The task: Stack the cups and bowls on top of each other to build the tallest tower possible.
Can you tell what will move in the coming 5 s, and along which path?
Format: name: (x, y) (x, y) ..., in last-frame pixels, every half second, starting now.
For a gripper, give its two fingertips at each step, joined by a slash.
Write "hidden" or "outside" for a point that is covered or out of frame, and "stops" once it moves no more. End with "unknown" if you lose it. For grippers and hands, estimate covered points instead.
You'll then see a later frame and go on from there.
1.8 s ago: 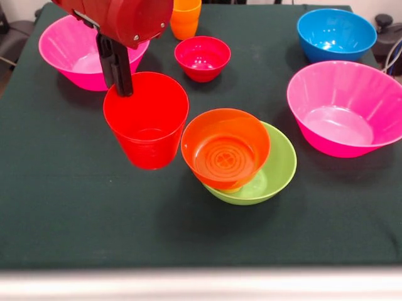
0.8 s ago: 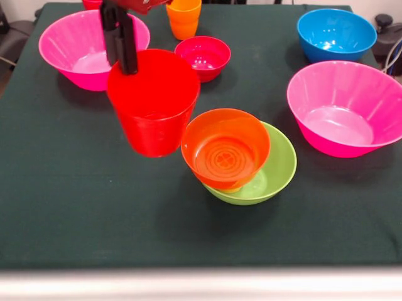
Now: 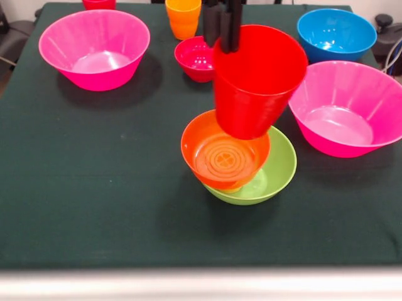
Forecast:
red plastic cup: (258, 80) (263, 85) (254, 97) (249, 103) (245, 103) (243, 105) (241, 108) (238, 114) (236, 121) stops
gripper: (230, 53)/(230, 53) (231, 65)/(231, 65) (225, 78)/(225, 78) (222, 83)/(222, 83) (218, 82)/(218, 82) (217, 83)/(217, 83) (214, 88)/(214, 88) (212, 94)/(212, 94) (210, 101)/(210, 101) stops

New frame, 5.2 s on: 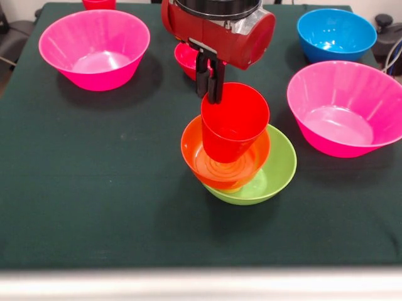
red plastic cup: (234, 121) (232, 125) (230, 134) (232, 137) (239, 137) (240, 135) (222, 151) (177, 192) hidden hidden hidden
orange bowl: (225, 149) (225, 149) (225, 149) (225, 149) (225, 149) (225, 149) (216, 160) (193, 189) (173, 196) (165, 198) (163, 201)
gripper: (209, 102)/(209, 102) (207, 106)/(207, 106) (205, 113)/(205, 113) (209, 118)/(209, 118) (217, 119)/(217, 119) (218, 117)/(218, 117) (217, 117)/(217, 117) (231, 124)/(205, 109) (257, 127)/(228, 113) (298, 148)/(268, 134) (326, 164)/(297, 152)

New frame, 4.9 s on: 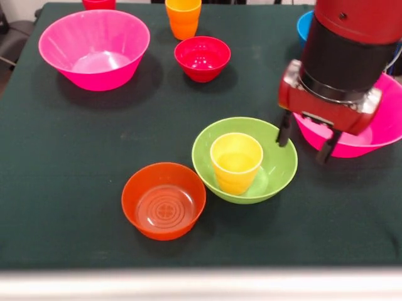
gripper: (321, 162)/(291, 150) (354, 172)/(324, 161) outside/(374, 168) outside/(375, 175) (327, 178)/(300, 164) (289, 167)/(262, 151) (285, 162)/(258, 145) (276, 166)/(249, 149) (263, 163)/(238, 147) (240, 159)/(217, 143) (230, 165)/(209, 149)

